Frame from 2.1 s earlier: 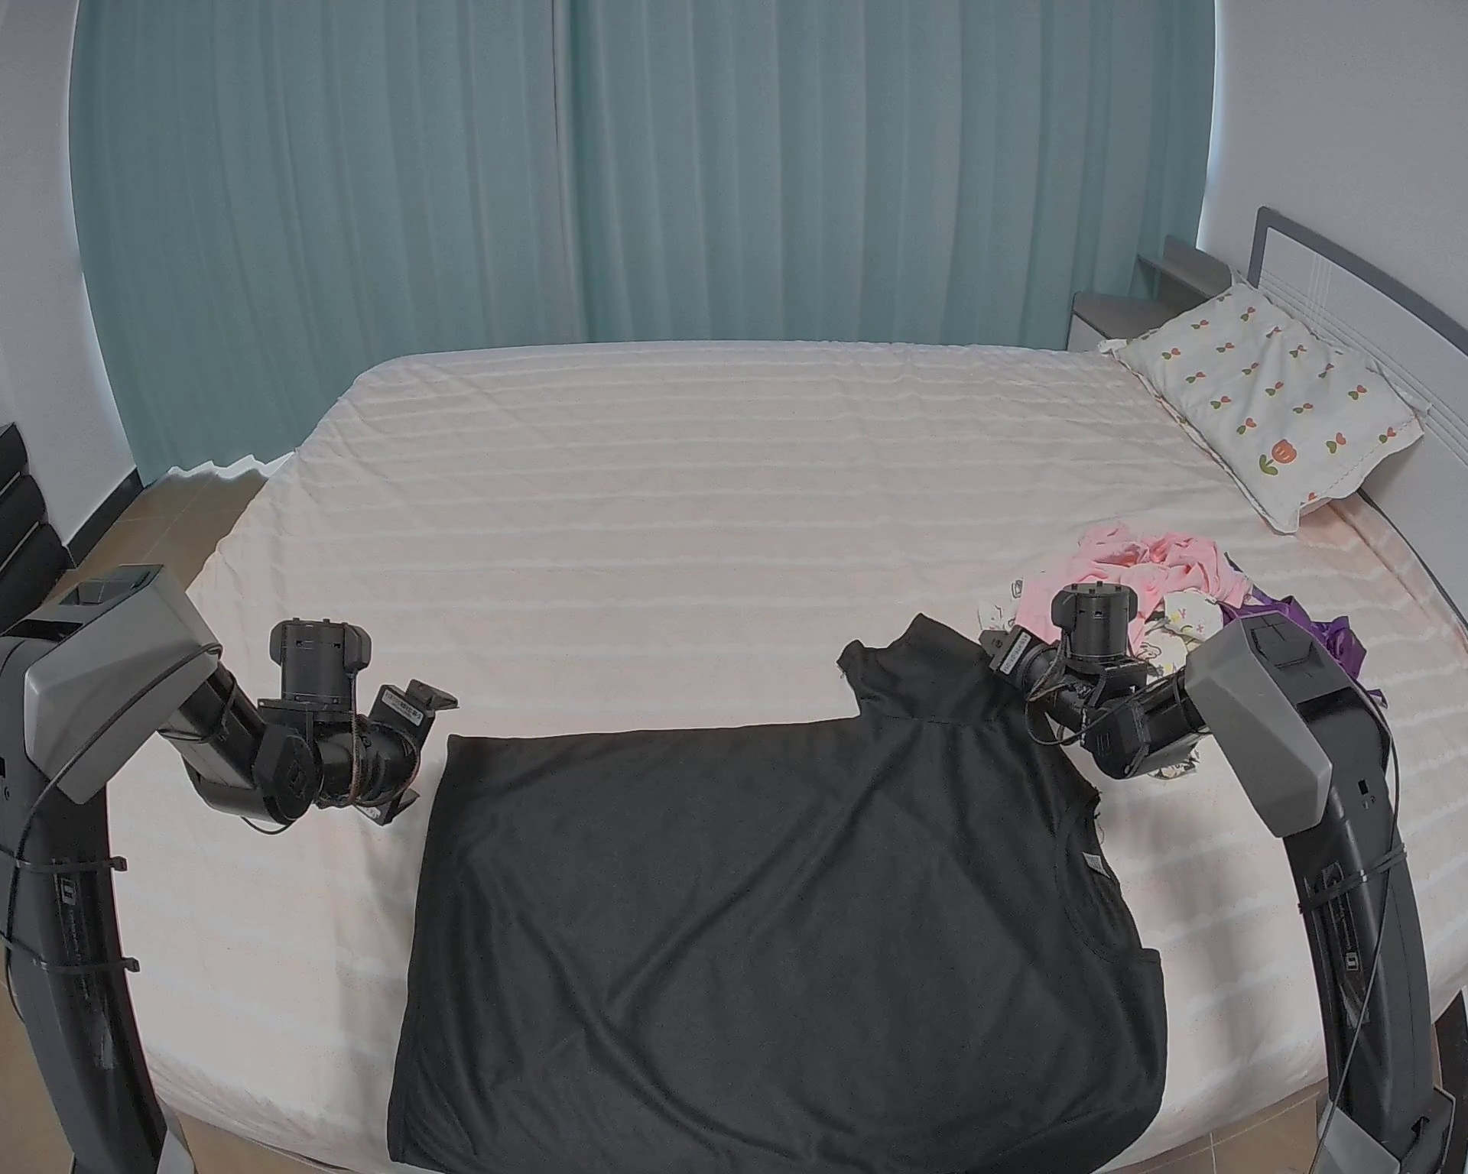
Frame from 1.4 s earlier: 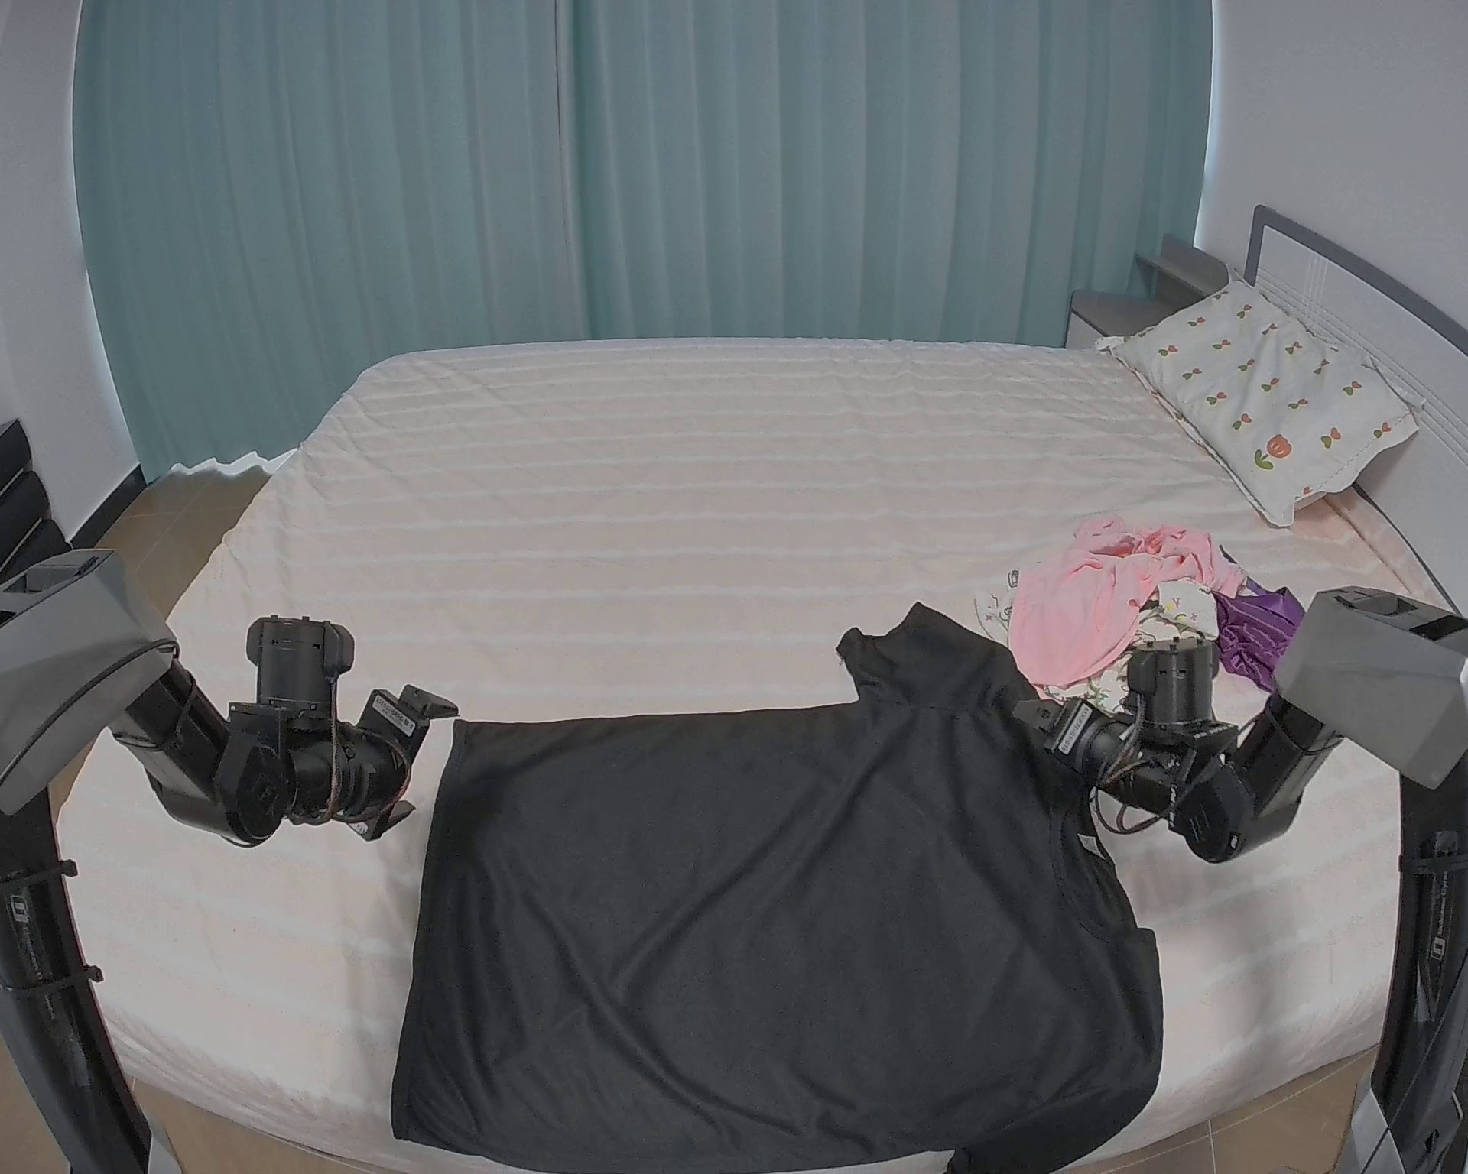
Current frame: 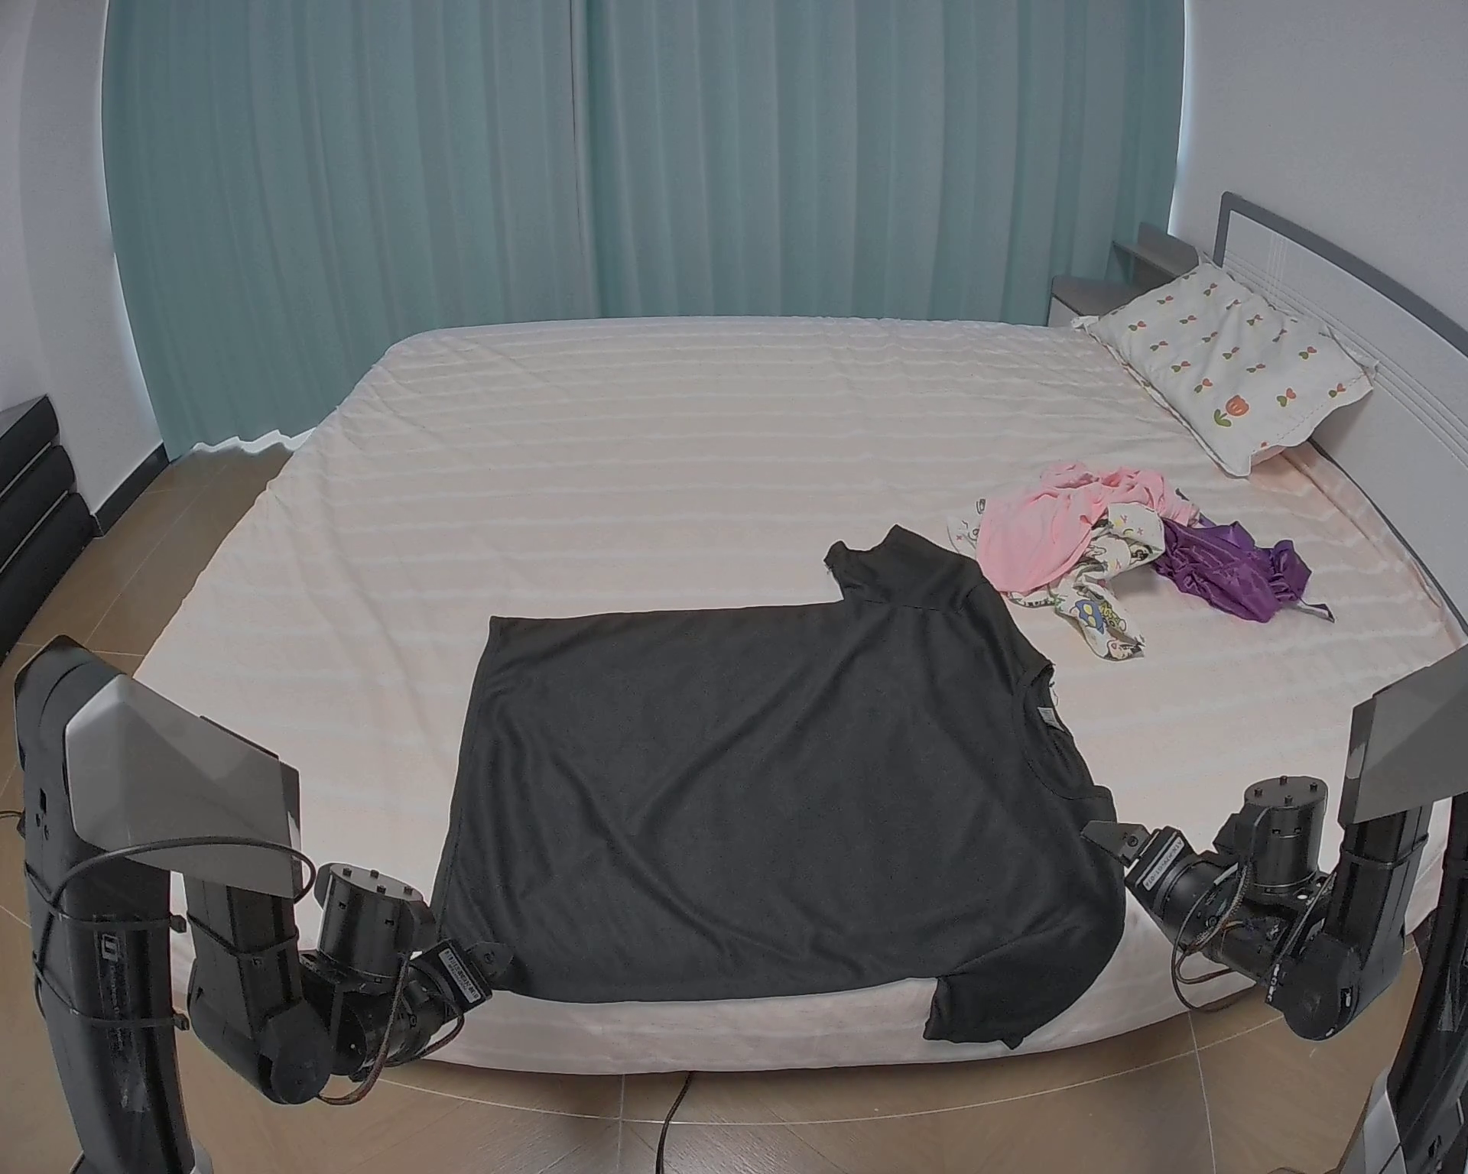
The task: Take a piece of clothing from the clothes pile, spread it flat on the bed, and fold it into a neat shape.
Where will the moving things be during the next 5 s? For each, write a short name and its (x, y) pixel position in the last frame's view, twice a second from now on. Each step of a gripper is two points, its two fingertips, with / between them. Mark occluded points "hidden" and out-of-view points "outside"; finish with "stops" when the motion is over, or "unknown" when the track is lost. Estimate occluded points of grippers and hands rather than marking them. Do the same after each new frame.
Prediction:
black T-shirt: (798, 798) (798, 795) (798, 791) (798, 786) (795, 765) stops
robot's left gripper: (421, 1001)/(503, 954) (456, 953)/(467, 945) (439, 922)/(443, 919) (437, 919)/(441, 915) (440, 889)/(444, 885) (452, 893)/(456, 889) stops
robot's right gripper: (1091, 828)/(1141, 891) (1086, 845)/(1138, 905) (1076, 886)/(1140, 919) (1086, 860)/(1103, 870) (1090, 761)/(1093, 763) (1060, 726)/(1115, 763) (1085, 794)/(1141, 836) (1047, 932)/(1112, 962) (1024, 942)/(1092, 965) (1042, 957)/(1062, 964) (1080, 965)/(1083, 967)

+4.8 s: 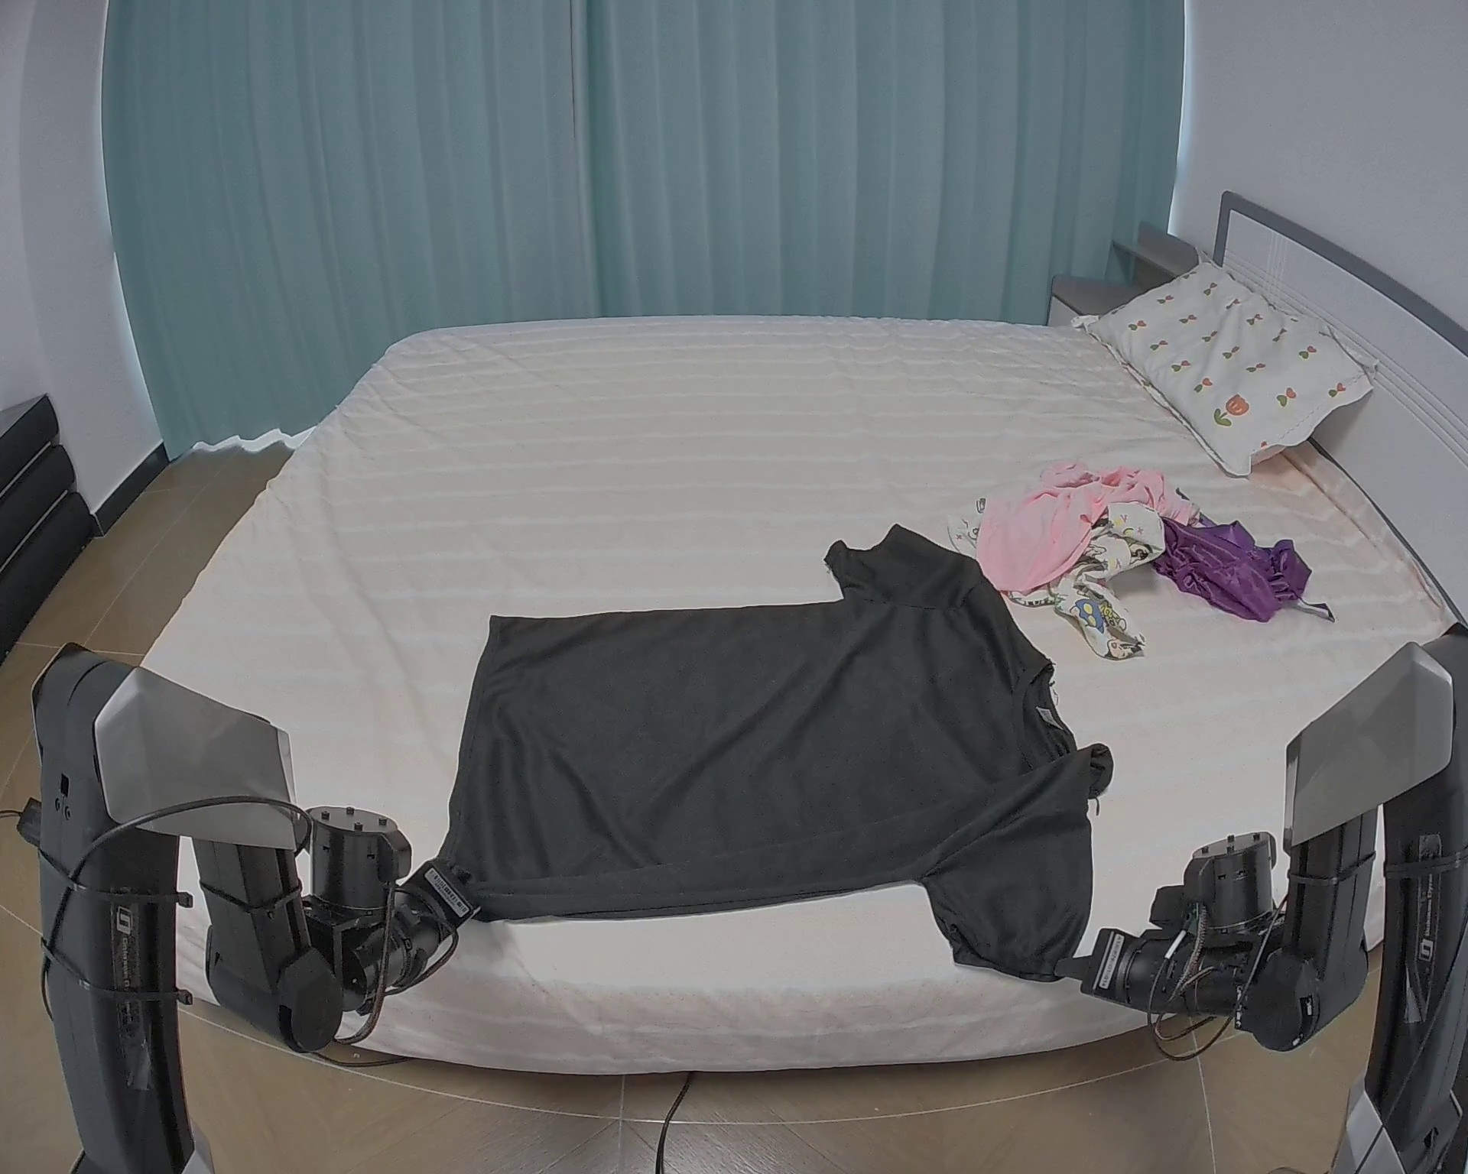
black T-shirt: (794, 752) (796, 761) (796, 791) (795, 803) (791, 815) (786, 824) (790, 816) (799, 788) (800, 770) (799, 764) (799, 758)
robot's left gripper: (454, 897)/(458, 893) (442, 906)/(446, 902) (432, 927)/(437, 924) (425, 966)/(430, 964) (428, 991)/(433, 989) (422, 1028)/(428, 1027) (428, 992)/(434, 991) (418, 860)/(423, 857) (419, 844)/(424, 841) (420, 809)/(425, 806) (441, 787)/(446, 784)
robot's right gripper: (1060, 966)/(1064, 967) (1107, 967)/(1111, 968) (1145, 1011)/(1149, 1011) (1166, 1045)/(1170, 1045) (1181, 1062)/(1185, 1062) (1187, 1054)/(1192, 1054) (1189, 988)/(1193, 987) (1180, 855)/(1185, 856) (1155, 776)/(1160, 778) (1130, 709)/(1134, 710) (1109, 690)/(1114, 692)

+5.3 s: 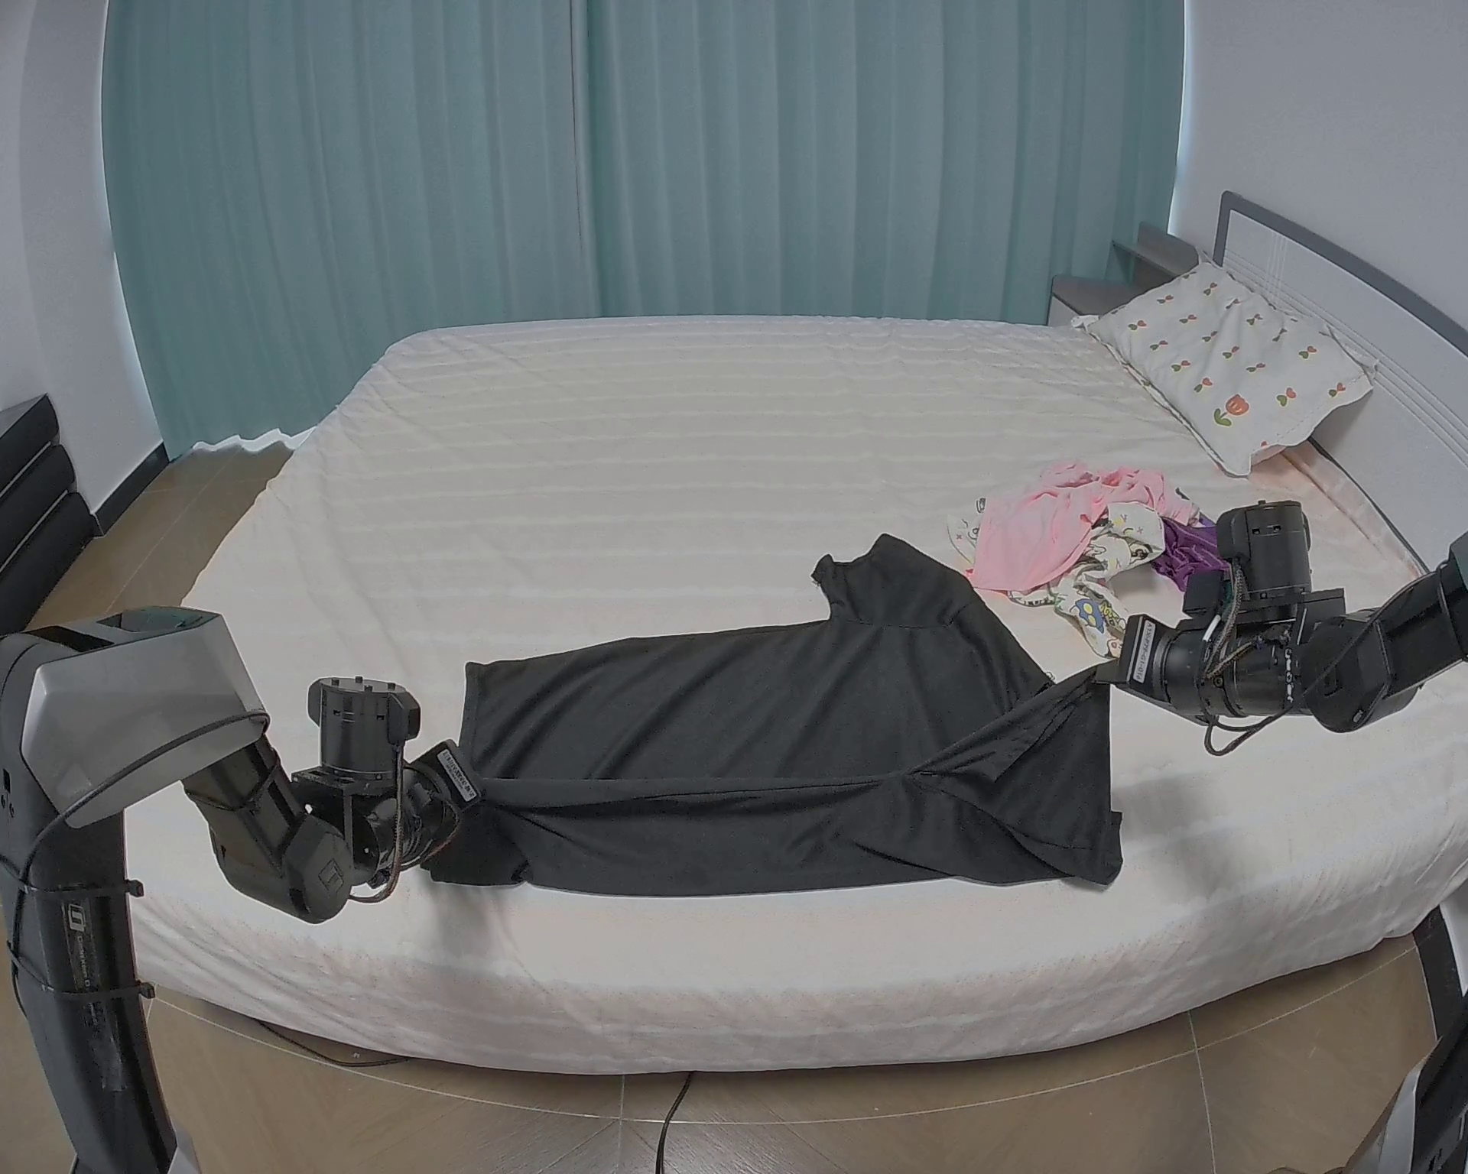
black T-shirt: (798, 754) (798, 754) (794, 754) (791, 754) (792, 767) (795, 793) (798, 831) stops
robot's left gripper: (449, 781)/(455, 777) (410, 785)/(481, 726) (406, 820)/(469, 751) (423, 855)/(481, 785) (405, 851)/(462, 778) (406, 844)/(462, 770) (415, 875)/(483, 811) (435, 861)/(463, 840) (437, 845)/(441, 842) (425, 836)/(429, 833) (425, 838)/(429, 835)
robot's right gripper: (1100, 673)/(1105, 675) (1090, 673)/(1095, 676) (1056, 659)/(1104, 689) (1049, 721)/(1118, 775) (1049, 767)/(1116, 814) (1055, 767)/(1121, 814) (1055, 774)/(1122, 818) (1053, 788)/(1122, 826) (1034, 823)/(1106, 846) (1017, 840)/(1088, 858) (1048, 854)/(1052, 855)

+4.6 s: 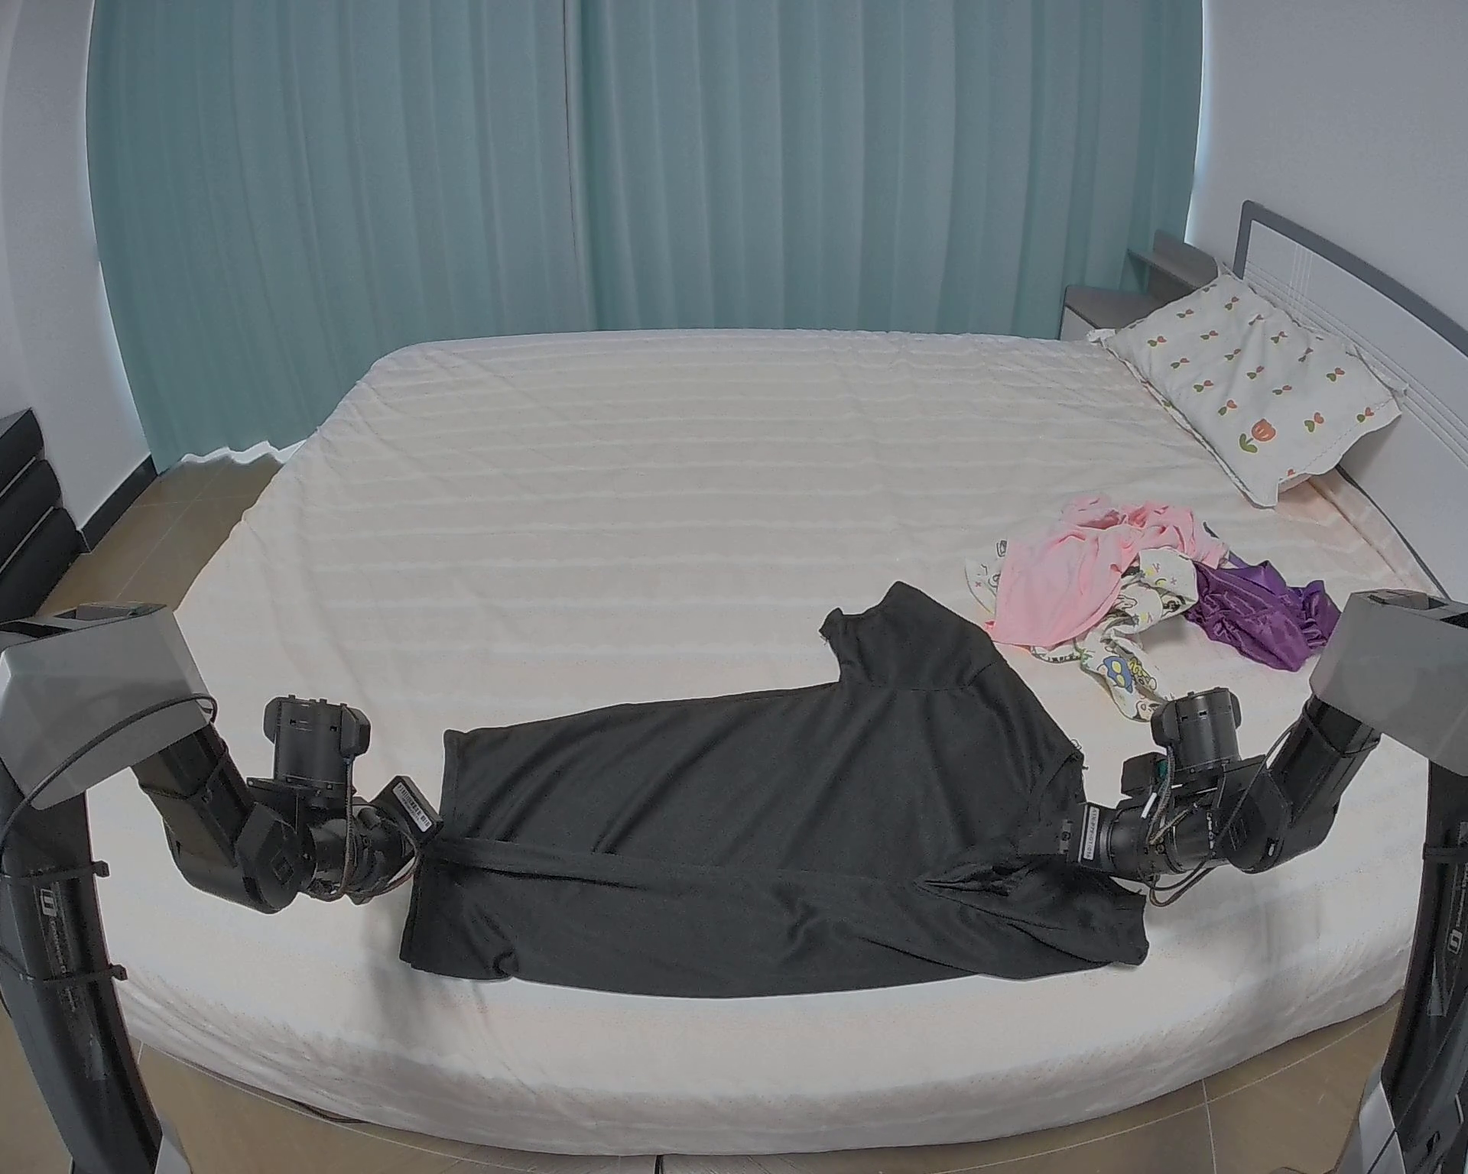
robot's left gripper: (425, 836)/(429, 833) (425, 839)/(429, 835) (426, 843)/(430, 839) (429, 847)/(433, 844) (415, 864)/(455, 822) (395, 891)/(459, 830) (392, 925)/(463, 883) (438, 944)/(447, 941) (422, 969)/(427, 968) (415, 958)/(419, 956) (414, 960)/(418, 958)
robot's right gripper: (1021, 845)/(1078, 858) (1054, 849)/(1058, 850) (1067, 791)/(1071, 792) (1070, 770)/(1073, 772) (1036, 768)/(1079, 787) (1047, 763)/(1109, 804) (1079, 820)/(1136, 877) (1086, 834)/(1144, 887) (1082, 842)/(1148, 873) (1085, 871)/(1149, 890) (1126, 898)/(1130, 900)

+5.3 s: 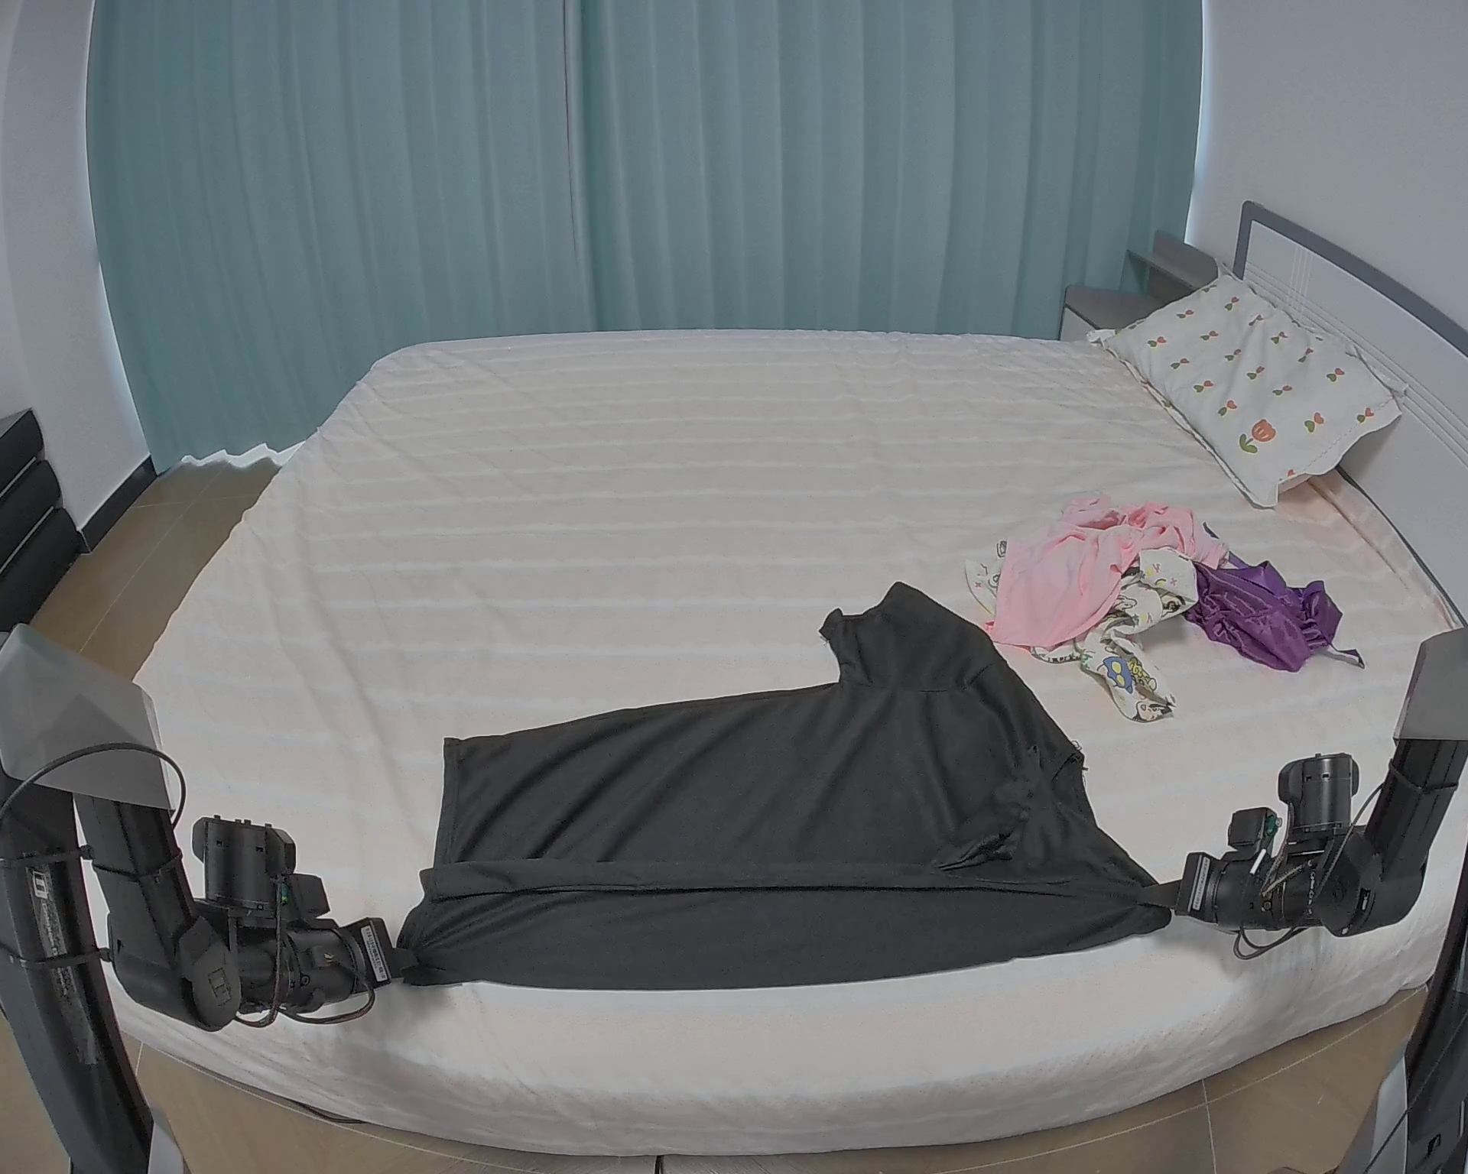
robot's left gripper: (406, 959)/(411, 957) (373, 970)/(443, 951) (370, 900)/(438, 849) (446, 878)/(514, 808) (461, 903)/(533, 838) (456, 830)/(516, 756) (431, 803)/(479, 723) (411, 842)/(479, 799) (431, 850)/(504, 820) (451, 843)/(455, 842) (435, 832)/(439, 831)
robot's right gripper: (1143, 894)/(1146, 895) (1134, 883)/(1157, 892) (1123, 809)/(1172, 847) (1111, 787)/(1153, 844) (1098, 799)/(1143, 854) (1097, 801)/(1142, 856) (1097, 802)/(1142, 858) (1094, 809)/(1139, 864) (1090, 815)/(1135, 867) (1088, 819)/(1134, 871) (1078, 784)/(1128, 829)

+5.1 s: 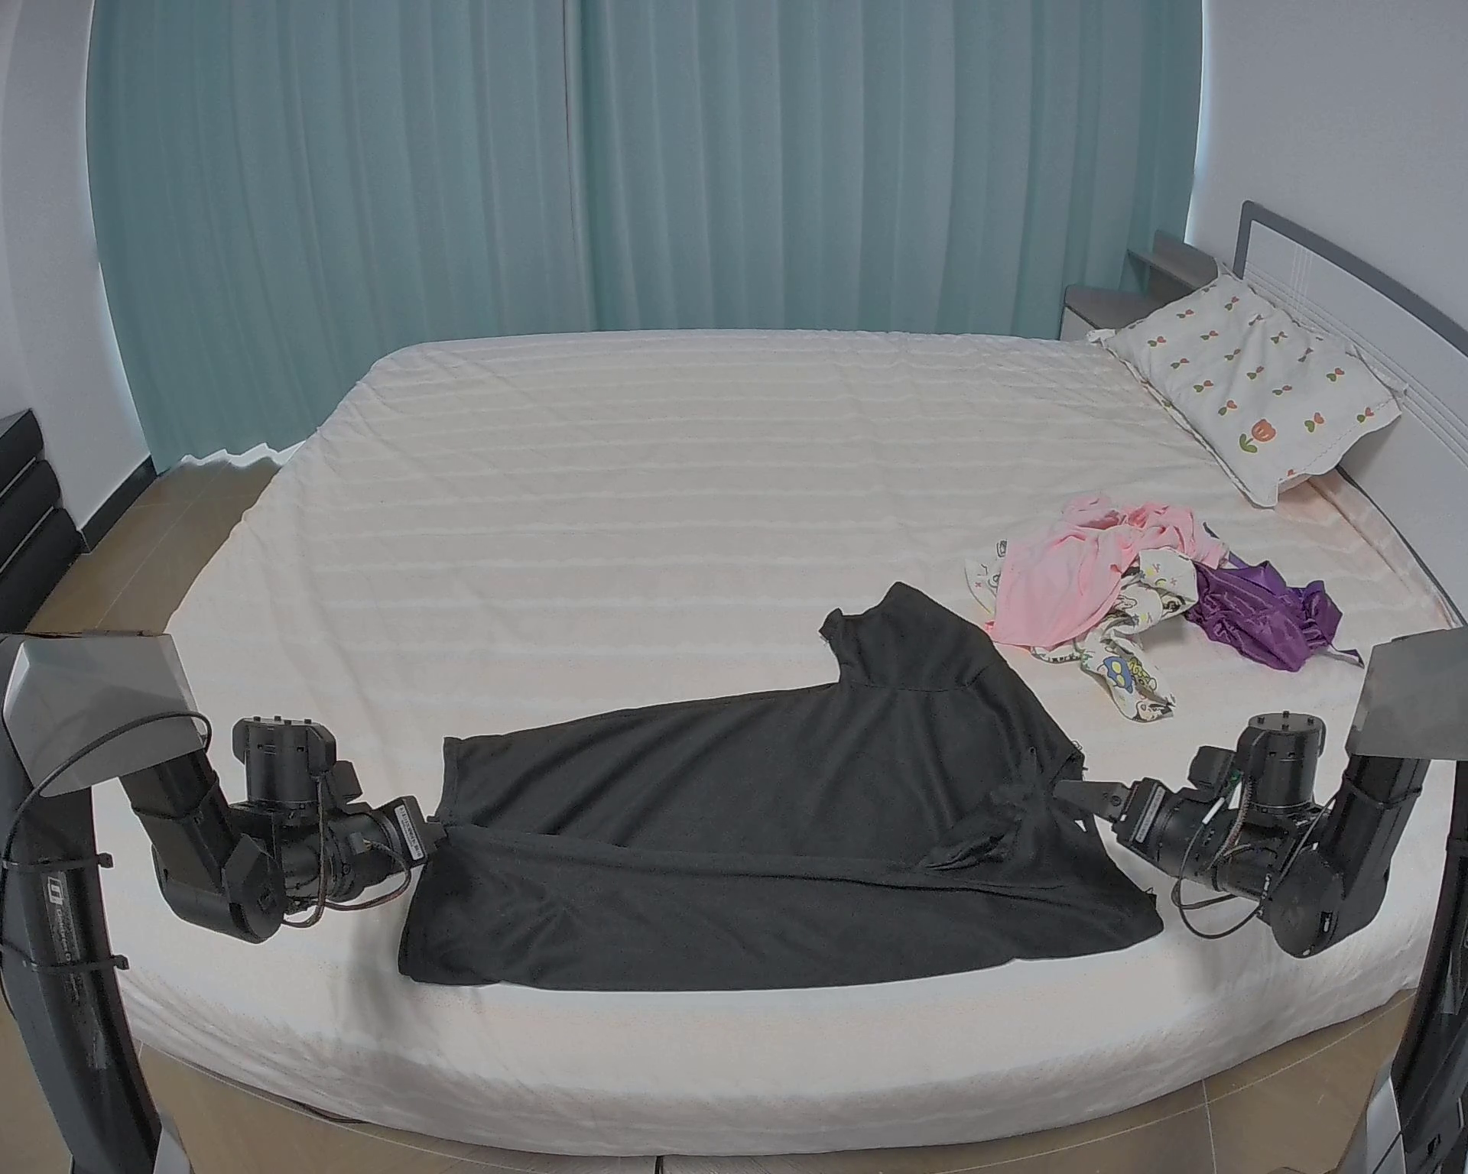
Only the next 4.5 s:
robot's left gripper: (435, 832)/(439, 830) (437, 836)/(442, 834) (437, 837)/(441, 835) (437, 837)/(442, 835) (436, 842)/(440, 840) (430, 850)/(434, 848) (408, 858)/(452, 835) (401, 859)/(458, 805) stops
robot's right gripper: (1061, 786)/(1116, 824) (1018, 805)/(1084, 816) (1015, 815)/(1077, 821) (1062, 803)/(1066, 804) (1071, 759)/(1074, 760) (1072, 758)/(1076, 759) (1046, 748)/(1094, 768) (1020, 673)/(1082, 720) (952, 684)/(1023, 738) (939, 712)/(1011, 767)

